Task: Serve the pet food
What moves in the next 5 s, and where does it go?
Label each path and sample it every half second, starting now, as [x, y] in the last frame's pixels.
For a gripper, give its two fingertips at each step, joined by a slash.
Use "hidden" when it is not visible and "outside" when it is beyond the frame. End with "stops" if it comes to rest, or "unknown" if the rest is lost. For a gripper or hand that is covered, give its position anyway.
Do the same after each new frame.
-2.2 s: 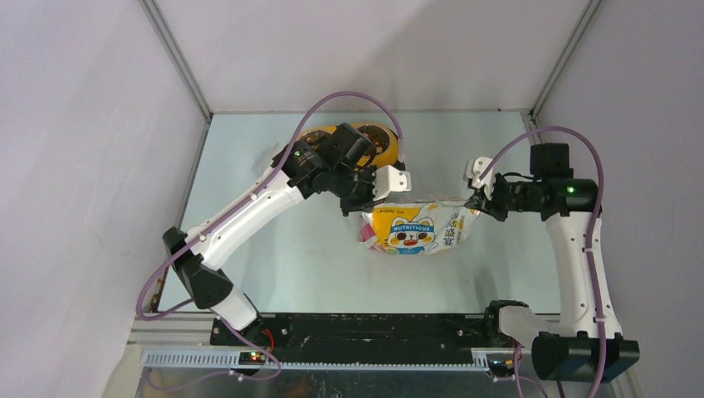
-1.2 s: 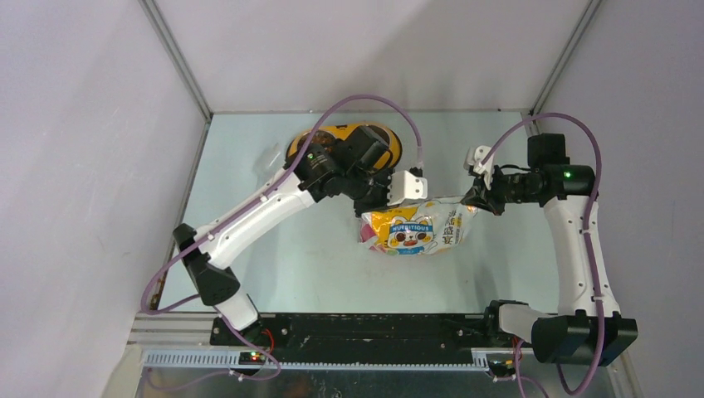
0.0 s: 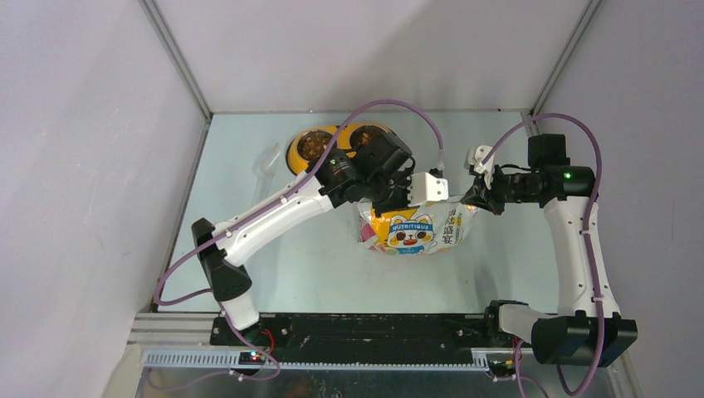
robot's left gripper: [402, 206]/[402, 206] [404, 191]/[405, 206] [417, 202]/[417, 212] [417, 205]/[417, 205] [415, 201]/[415, 201] [414, 196]/[414, 206] [422, 199]/[422, 217] [428, 201]/[428, 211] [427, 207]/[427, 207] [425, 204]/[425, 204] [425, 200]/[425, 204]
robot's right gripper: [461, 199]/[461, 199] [460, 199]/[460, 199] [460, 199]/[460, 199] [458, 206]/[461, 194] [470, 211]/[473, 198] [473, 205]/[473, 205] [472, 205]/[472, 205] [471, 205]/[471, 205] [472, 206]/[472, 206] [470, 208]/[471, 202] [472, 201]/[472, 201]

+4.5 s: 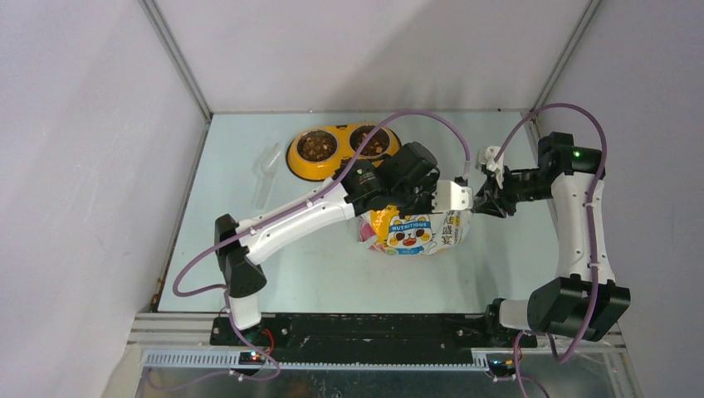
robot's left gripper: [425, 204]/[425, 204] [425, 199]/[425, 204] [437, 191]/[437, 209] [438, 198]/[438, 207] [438, 205]/[438, 205] [441, 196]/[441, 209] [449, 206]/[449, 206] [445, 200]/[445, 205] [432, 205]/[432, 205] [423, 194]/[425, 205] [421, 203]/[421, 204]

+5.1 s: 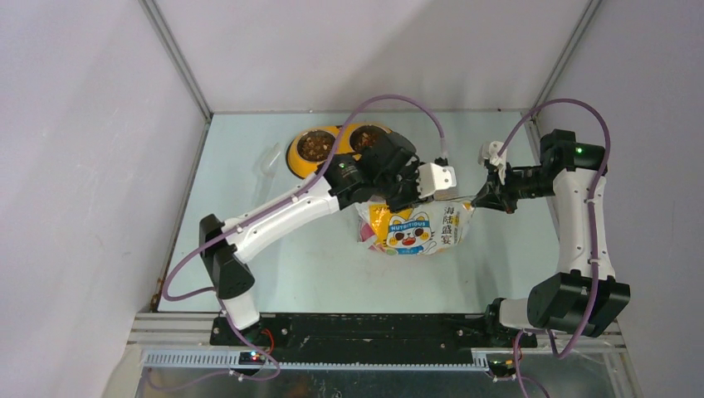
robot's left gripper: [414, 192]/[417, 204] [408, 200]/[408, 200] [404, 199]/[404, 199] [405, 197]/[405, 199] [405, 196]/[405, 199] [405, 196]/[405, 199] [392, 195]/[394, 206] [381, 197]/[382, 201] stops
robot's right gripper: [471, 202]/[471, 202] [470, 203]/[471, 200] [448, 225]/[449, 199] [432, 205]/[434, 190] [433, 201]/[435, 193] [435, 197]/[435, 197] [439, 194]/[439, 194] [437, 194]/[437, 189] [428, 197]/[431, 178] [427, 191]/[427, 191] [443, 201]/[448, 183]

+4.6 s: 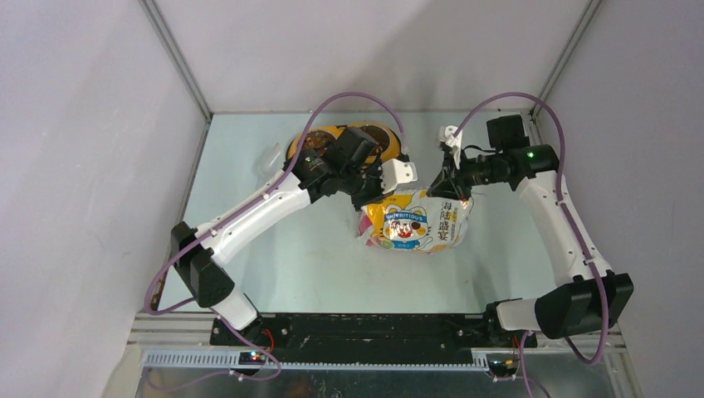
robot's right gripper: [428, 192]/[428, 191] [447, 210]/[451, 190] [441, 202]/[443, 189] [440, 208]/[441, 198] [442, 198]/[442, 198] [440, 200]/[442, 190] [433, 203]/[436, 192] [433, 196]/[433, 196] [426, 195]/[428, 190] [429, 196]/[430, 190] [434, 195]/[434, 195]

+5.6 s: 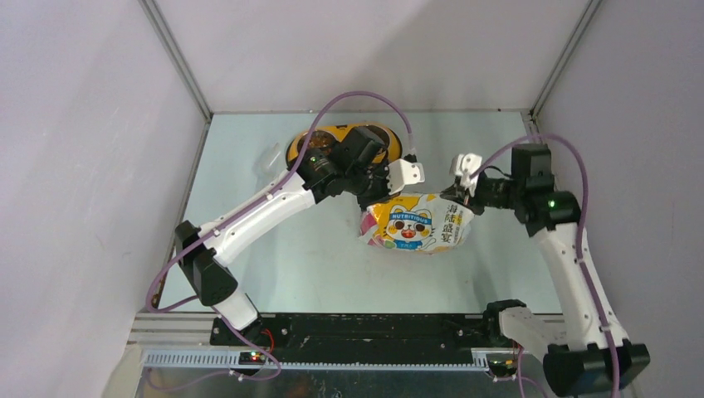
robot's right gripper: [442, 193]/[442, 193] [441, 190]/[441, 188] [450, 210]/[458, 182] [448, 198]/[450, 188] [449, 197]/[449, 197] [447, 186]/[447, 186] [438, 208]/[444, 183] [436, 201]/[440, 185] [438, 194]/[438, 194] [439, 195]/[439, 195] [441, 198]/[444, 185]

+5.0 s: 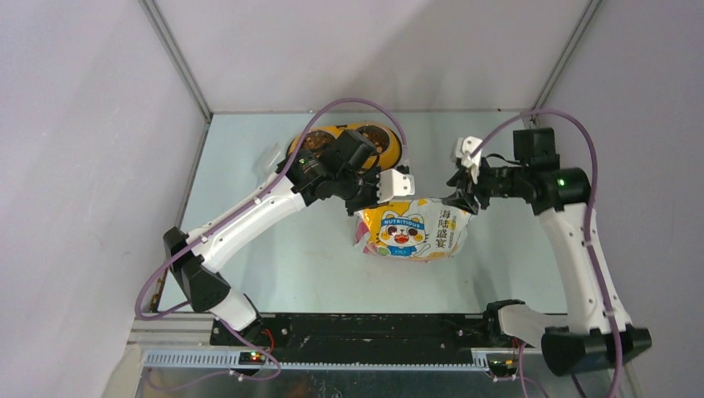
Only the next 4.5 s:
robot's left gripper: [376, 205]/[376, 205] [376, 206]/[376, 206] [375, 206]/[375, 206] [377, 199]/[378, 212] [404, 210]/[403, 217] [410, 202]/[410, 212] [421, 203]/[421, 206] [422, 199]/[423, 213] [426, 204]/[427, 217] [434, 212]/[434, 222]
robot's right gripper: [442, 200]/[446, 184] [452, 203]/[455, 192] [453, 203]/[455, 195] [449, 215]/[453, 194] [446, 209]/[450, 191] [448, 211]/[452, 193] [453, 211]/[458, 193] [452, 212]/[457, 195] [446, 222]/[448, 205] [438, 228]/[438, 214]

